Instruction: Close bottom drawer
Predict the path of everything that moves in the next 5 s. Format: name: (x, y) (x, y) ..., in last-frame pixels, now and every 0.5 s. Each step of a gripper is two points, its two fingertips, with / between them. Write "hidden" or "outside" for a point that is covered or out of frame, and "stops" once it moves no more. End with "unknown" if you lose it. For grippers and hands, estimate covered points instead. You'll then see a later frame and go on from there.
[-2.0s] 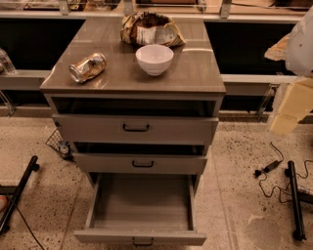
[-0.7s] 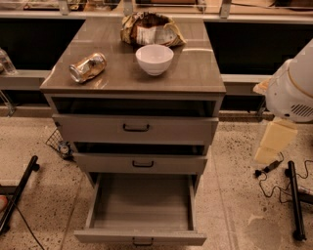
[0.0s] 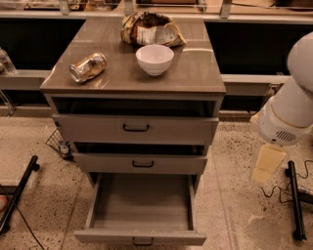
robot gripper with yellow fingers: (255, 183)/(251, 120) (254, 208)/(251, 146) (253, 216)/(250, 155) (248, 223)/(244, 165) (235, 241)/(229, 190) (232, 248)/(222, 206) (231, 248)/(218, 215) (223, 248)/(208, 230) (216, 248)/(201, 237) (212, 248)/(199, 242) (208, 248)/(202, 248)

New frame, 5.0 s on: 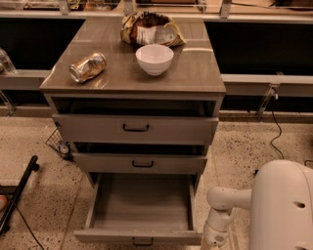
robot gripper with yellow fingers: (208, 248)/(202, 248) (206, 248)/(204, 248) (206, 248)/(204, 248) (200, 248)/(198, 248) (193, 248)/(190, 248) (189, 248)/(187, 248) (187, 248)/(185, 248) (185, 248)/(182, 247) (183, 248)/(180, 244) (181, 246)/(178, 242) (179, 244)/(178, 240)

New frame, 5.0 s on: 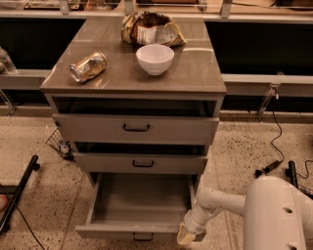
robot gripper with yellow fingers: (179, 244)/(178, 240) (177, 239)/(174, 235) (177, 234)/(174, 231) (181, 240)/(179, 236) (184, 247)/(182, 243) (181, 248)/(179, 245) (179, 248)/(176, 248) (175, 248)/(173, 247) (169, 248)/(167, 244) (165, 244)/(164, 240) (163, 239)/(161, 236)

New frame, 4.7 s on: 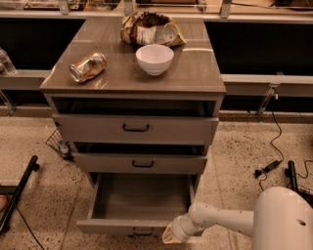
gray drawer with black handle: (143, 202) (143, 200) (143, 197) (143, 194) (144, 191) (144, 187) (144, 184) stops
robot gripper with yellow fingers: (164, 243)/(162, 239) (162, 238)/(161, 234) (161, 232)/(159, 229) (160, 226)/(159, 222) (162, 221)/(161, 217) (165, 216)/(164, 213) (169, 212)/(167, 208) (168, 212)/(167, 208) (166, 209)/(165, 206) (164, 205)/(163, 202) (162, 202)/(161, 198)

